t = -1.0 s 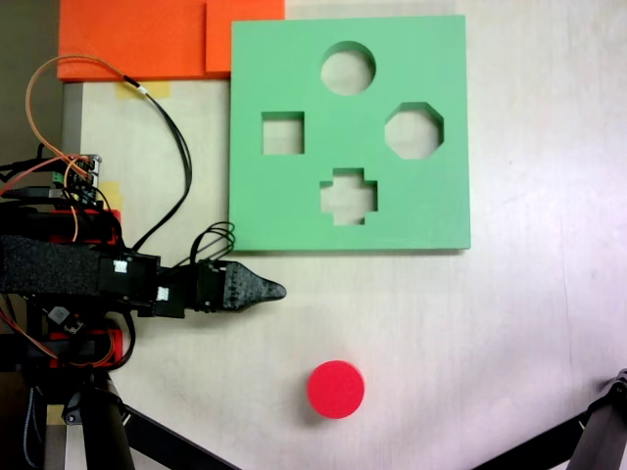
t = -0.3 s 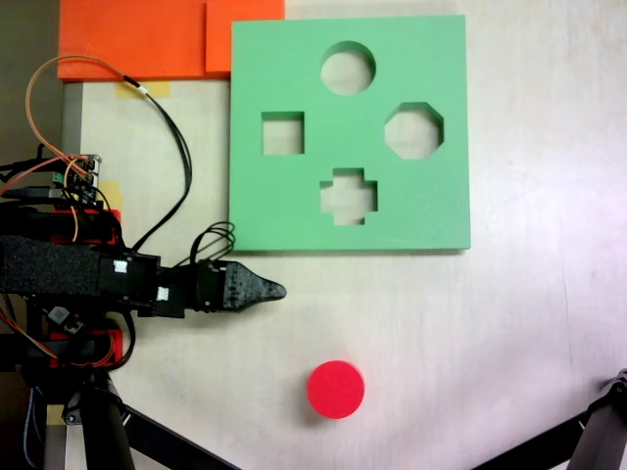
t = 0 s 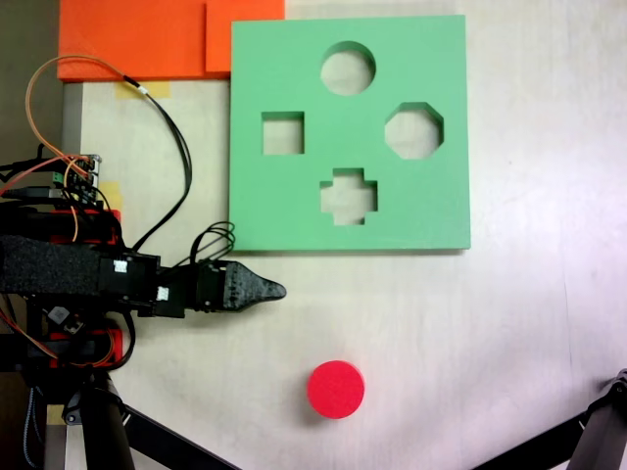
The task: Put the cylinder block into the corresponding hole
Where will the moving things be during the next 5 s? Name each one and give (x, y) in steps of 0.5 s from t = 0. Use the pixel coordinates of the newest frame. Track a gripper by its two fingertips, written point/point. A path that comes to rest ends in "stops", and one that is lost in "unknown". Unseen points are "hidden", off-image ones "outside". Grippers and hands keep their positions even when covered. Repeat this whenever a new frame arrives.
red cylinder block: (336, 389) (336, 389) (336, 389) (336, 389) (336, 389) (339, 389) (347, 379) (350, 345) (351, 293) (356, 137) (350, 55)
gripper: (281, 295)/(242, 290) (290, 316)/(263, 294) (281, 353)/(273, 313) (274, 397)/(289, 335) (326, 416)/(331, 348) (348, 429)/(361, 361) (371, 421)/(380, 375) (370, 415)/(379, 369) (362, 317)/(373, 271) (381, 123)/(358, 102) (386, 36)/(351, 33)

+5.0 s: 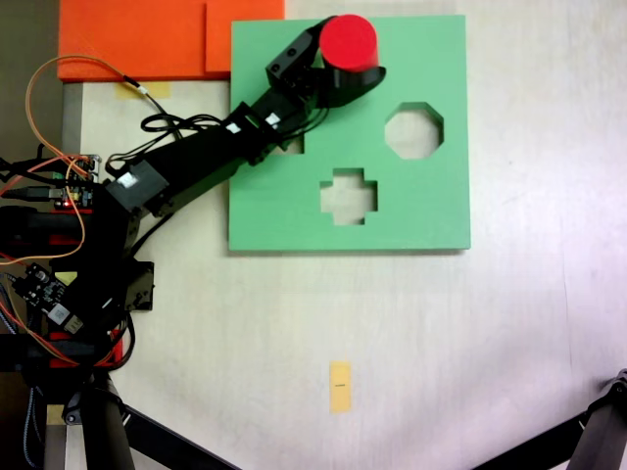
red cylinder block: (350, 51) (347, 53) (349, 51) (348, 60) (352, 65) (352, 65) (349, 64) stops
gripper: (386, 36)/(351, 33) (382, 37)/(346, 36) (385, 33)/(349, 33) (390, 41)/(344, 41) (364, 91)/(327, 77) (342, 192)/(314, 172) (388, 74)/(345, 76) (384, 69)/(341, 70) (355, 246)/(332, 228) (293, 301)/(261, 295) (278, 300)/(244, 294)

